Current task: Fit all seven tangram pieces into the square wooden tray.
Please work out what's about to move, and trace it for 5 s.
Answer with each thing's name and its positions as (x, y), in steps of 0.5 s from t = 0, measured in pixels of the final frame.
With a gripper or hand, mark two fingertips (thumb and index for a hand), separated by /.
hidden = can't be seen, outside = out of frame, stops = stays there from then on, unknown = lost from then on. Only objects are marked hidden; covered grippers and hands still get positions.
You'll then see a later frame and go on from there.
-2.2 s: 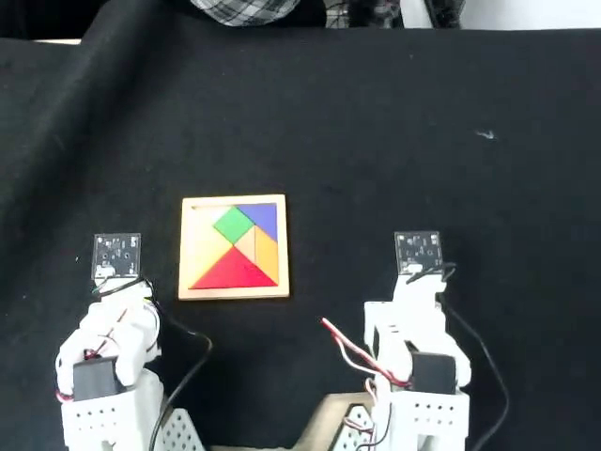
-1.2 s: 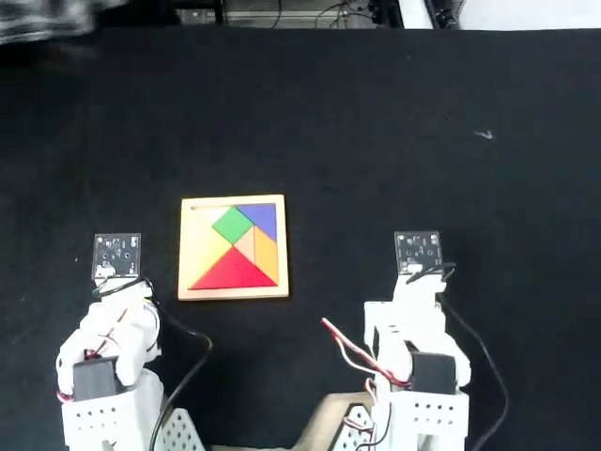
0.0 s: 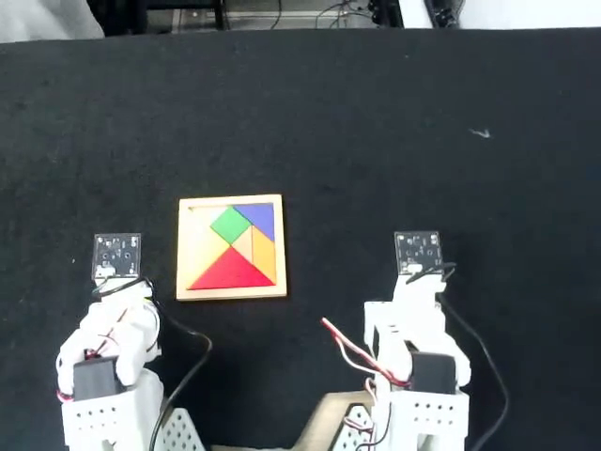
left gripper: (124, 274)/(133, 274) (124, 274)/(133, 274) (124, 274)/(133, 274) (124, 274)/(133, 274) (124, 274)/(133, 274) (123, 270)/(133, 270) (122, 265)/(133, 266) (127, 246)/(144, 249) (140, 204)/(174, 211) (162, 203)/(193, 209) (174, 200)/(200, 205)
right gripper: (403, 274)/(412, 274) (403, 274)/(412, 274) (403, 274)/(412, 274) (403, 274)/(412, 274) (402, 274)/(412, 274) (400, 272)/(409, 272) (398, 271)/(407, 270) (383, 270)/(392, 268) (349, 271)/(358, 267) stops

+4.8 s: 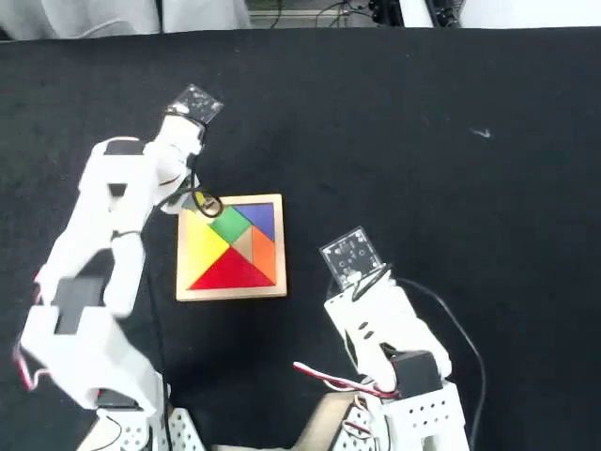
small blue triangle tangram piece: (180, 193) (175, 195) (169, 198) (163, 199) (157, 200) (151, 201) (141, 204) (139, 205) (139, 205) (129, 214) (123, 219)
left gripper: (176, 202)/(204, 208) (171, 197)/(195, 202) (167, 192)/(186, 195) (163, 191)/(183, 195) (160, 190)/(179, 194) (156, 190)/(176, 194) (146, 191)/(163, 195) (119, 183)/(132, 185) (150, 184)/(164, 191) (111, 204)/(125, 212) (92, 215)/(108, 227)

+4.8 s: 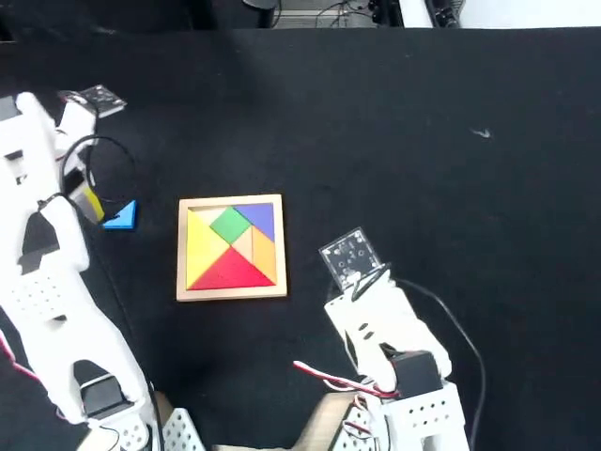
small blue triangle tangram piece: (123, 219) (123, 219) (123, 219) (123, 219) (121, 218) (167, 91) (168, 86) stops
left gripper: (87, 216)/(101, 225) (99, 214)/(117, 229) (111, 213)/(132, 232) (119, 212)/(141, 234) (119, 212)/(143, 233) (127, 210)/(138, 220) (126, 157)/(137, 162) (155, 95)/(169, 97) (154, 96)/(166, 98) (122, 110)/(136, 110) (91, 149)/(107, 148)
human hand: outside outside outside outside outside outside outside (97, 449)/(110, 435) (52, 449)/(70, 445) outside outside

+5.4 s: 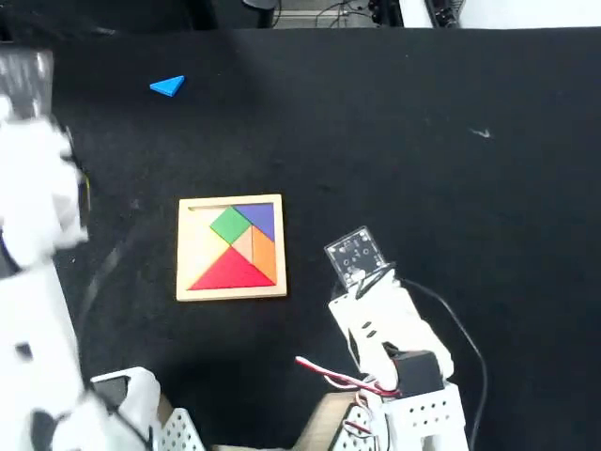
small blue triangle tangram piece: (168, 86) (168, 86) (168, 86) (168, 86) (158, 142) (142, 227) stops
left gripper: (68, 186)/(85, 183) (108, 245)/(129, 246) (124, 255)/(143, 256) (140, 275)/(150, 277) (141, 276)/(150, 278) (141, 276)/(150, 278) (143, 277)/(153, 279) (149, 278)/(159, 280) (142, 273)/(152, 274) (134, 259)/(150, 260) (122, 241)/(150, 239)
right gripper: (352, 270)/(361, 266) (352, 270)/(361, 266) (354, 271)/(363, 267) (365, 276)/(374, 272) (371, 275)/(380, 272) (371, 275)/(380, 272) (371, 275)/(380, 272) (371, 275)/(380, 272) (371, 275)/(380, 272) (363, 274)/(372, 271) (350, 272)/(359, 268)
human hand: outside outside outside (32, 234)/(46, 206) (113, 80)/(134, 66) (115, 54)/(143, 36) outside outside outside outside outside

